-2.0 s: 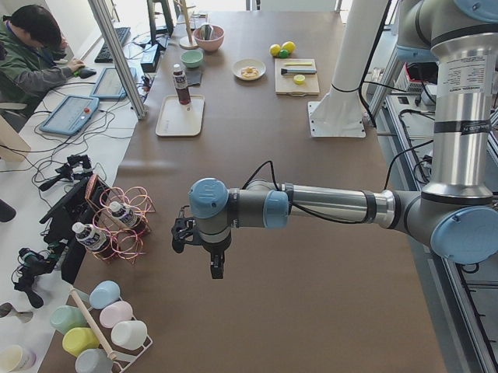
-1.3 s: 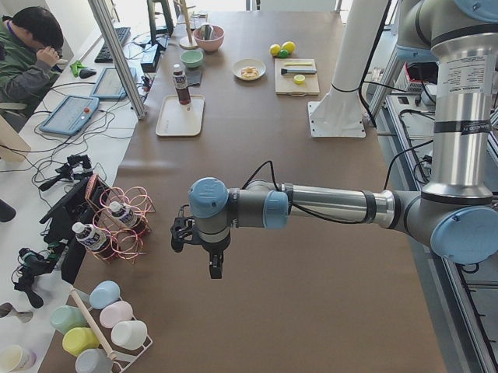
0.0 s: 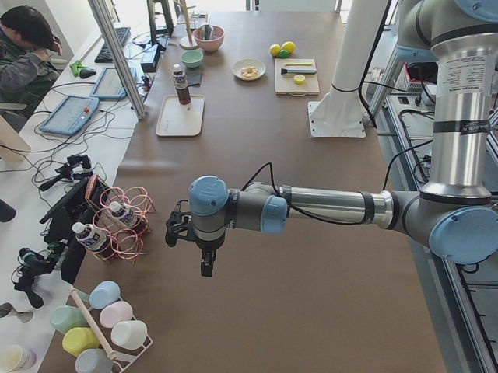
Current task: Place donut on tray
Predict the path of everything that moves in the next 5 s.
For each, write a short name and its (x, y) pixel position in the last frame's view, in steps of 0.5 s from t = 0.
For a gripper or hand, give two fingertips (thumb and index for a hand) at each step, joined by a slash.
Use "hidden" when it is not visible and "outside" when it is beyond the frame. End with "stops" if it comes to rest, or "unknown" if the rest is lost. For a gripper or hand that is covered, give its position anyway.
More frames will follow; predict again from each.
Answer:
cream round plate: (249, 69) (249, 69) (249, 69) (249, 69) (249, 69) (249, 69) (249, 69) (249, 69) (250, 69) (244, 75) (240, 87)
golden braided donut: (249, 72) (249, 72) (249, 72) (249, 72) (249, 72) (249, 72) (249, 72) (250, 72) (251, 73) (246, 79) (241, 91)
robot's left gripper: (208, 270)/(213, 242) (208, 263)/(211, 234) (209, 257)/(212, 228) (203, 250)/(209, 223) (198, 234)/(207, 208) (190, 216)/(199, 191) (190, 212)/(198, 188) (190, 212)/(199, 187) (192, 214)/(201, 190) (194, 215)/(202, 191) (194, 198)/(199, 174)
robot's right gripper: (256, 11)/(255, 5) (251, 14)/(248, 8) (250, 16)/(247, 9) (248, 18)/(244, 12) (244, 31)/(240, 24) (246, 48)/(244, 41) (249, 57)/(249, 51) (250, 64)/(251, 59) (250, 62)/(251, 62) (247, 63)/(247, 63) (240, 79)/(240, 78)

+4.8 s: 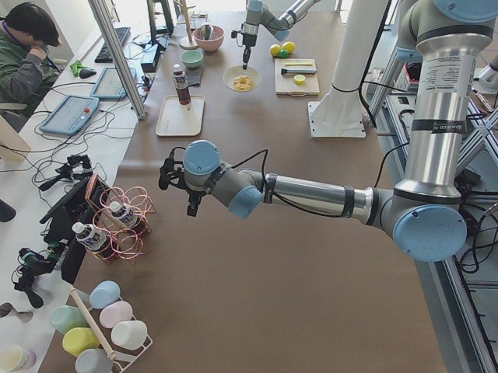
cream round plate: (241, 78) (239, 96) (236, 111) (233, 113) (231, 115) (229, 117) (228, 117) (227, 117) (227, 117) stops
golden braided donut: (243, 82) (239, 100) (236, 116) hidden hidden hidden hidden (225, 123) stops
human hand on the left: (41, 49)/(44, 48) (47, 49)/(49, 48) (50, 47)/(52, 46) (38, 35)/(41, 34) (26, 24)/(29, 22) (21, 21)/(24, 19) (36, 44)/(39, 44) (51, 67)/(54, 68) outside outside outside
human hand on the right: (58, 42)/(61, 44) (61, 44)/(67, 47) (63, 43)/(70, 48) (51, 32)/(54, 32) (39, 21)/(37, 17) (33, 17)/(28, 11) (45, 37)/(43, 34) (57, 56)/(58, 58) outside outside outside
robot's left gripper: (193, 210)/(200, 185) (196, 181)/(199, 157) (205, 154)/(206, 132) (214, 145)/(215, 125) (217, 140)/(217, 126) (221, 139)/(222, 130) (224, 138)/(224, 131) (225, 134)/(225, 133) stops
robot's right gripper: (243, 70)/(244, 70) (239, 89)/(240, 89) (243, 102)/(244, 102) (243, 108)/(243, 108) (241, 108)/(241, 108) (237, 105)/(237, 105) (235, 105)/(236, 105) (235, 105)/(236, 105) (235, 105)/(236, 105) (234, 106)/(239, 104) (233, 101)/(241, 97)

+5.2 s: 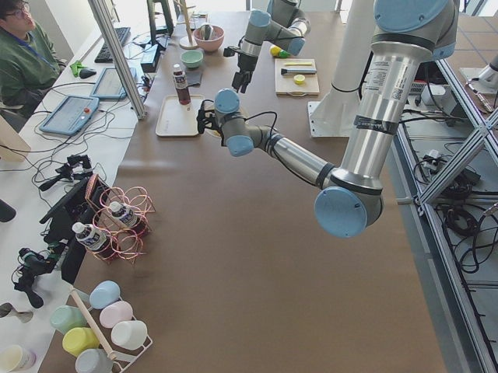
cream round plate: (226, 121) (204, 122) (182, 123) (168, 122) (172, 117) (175, 113) (175, 114) stops
golden braided donut: (226, 126) (204, 126) (183, 126) (170, 125) (173, 119) (176, 115) (178, 118) stops
robot's left gripper: (224, 140)/(224, 139) (202, 138)/(202, 138) (180, 139)/(180, 138) (174, 134)/(174, 134) (176, 128)/(176, 127) (181, 125)/(181, 124) (185, 134)/(184, 121) (189, 158)/(190, 139) (180, 201)/(188, 181) (194, 251)/(203, 225) (207, 269)/(214, 240)
robot's right gripper: (233, 98)/(241, 94) (233, 82)/(237, 78) (229, 67)/(230, 61) (229, 42)/(227, 37) (238, 21)/(235, 15) (246, 14)/(242, 8) (247, 13)/(244, 6) stops

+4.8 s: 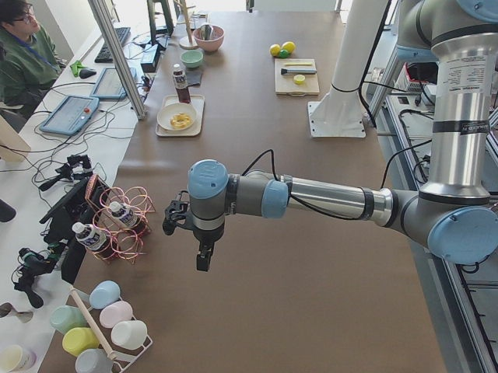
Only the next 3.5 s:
robot's left gripper: (205, 267)/(212, 239) (211, 274)/(217, 245) (219, 287)/(224, 256) (224, 296)/(228, 264) (230, 301)/(233, 270) stops

